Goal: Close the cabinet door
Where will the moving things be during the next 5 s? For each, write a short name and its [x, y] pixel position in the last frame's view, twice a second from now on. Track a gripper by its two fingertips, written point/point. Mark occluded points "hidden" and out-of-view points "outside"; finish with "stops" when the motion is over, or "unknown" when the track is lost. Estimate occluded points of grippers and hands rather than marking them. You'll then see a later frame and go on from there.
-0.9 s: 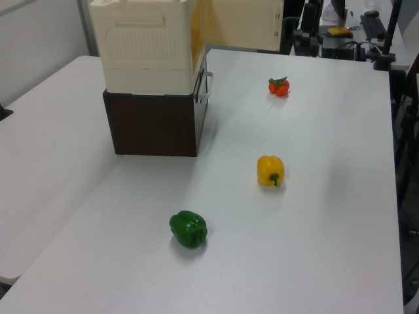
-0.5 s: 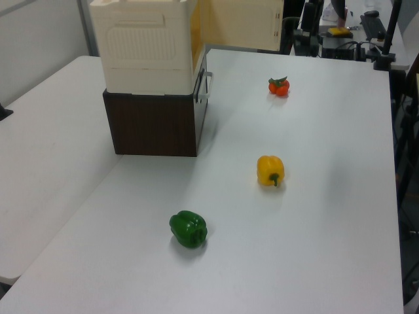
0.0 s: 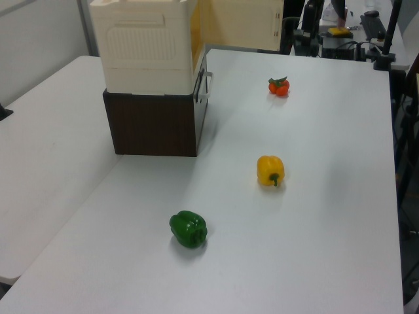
cream cabinet door: [242, 20] [242, 20] [242, 20] [242, 20] [242, 20] [242, 20] [242, 20] [238, 23] [231, 26] [223, 28] [216, 30]
gripper: [312, 38]/[306, 46] [307, 42]/[307, 42] [306, 32]/[306, 33] [307, 2]/[307, 2] outside outside [277, 7]/[277, 7] [264, 22]/[264, 22] [247, 28]/[247, 28] [234, 29]/[234, 29] [222, 28]/[222, 28]

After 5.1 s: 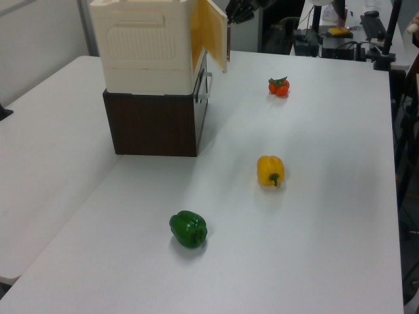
cream cabinet door: [214, 31] [208, 31] [202, 32] [199, 33] stops
gripper: [219, 28]/[219, 28] [211, 26]/[211, 26] [203, 31]/[203, 31] [198, 31]/[198, 31] [195, 30]/[195, 30] [199, 31]/[198, 31] [237, 45]/[234, 44] [295, 39]/[282, 40] [312, 27]/[297, 30] [306, 44]/[294, 52] [292, 47]/[286, 59]

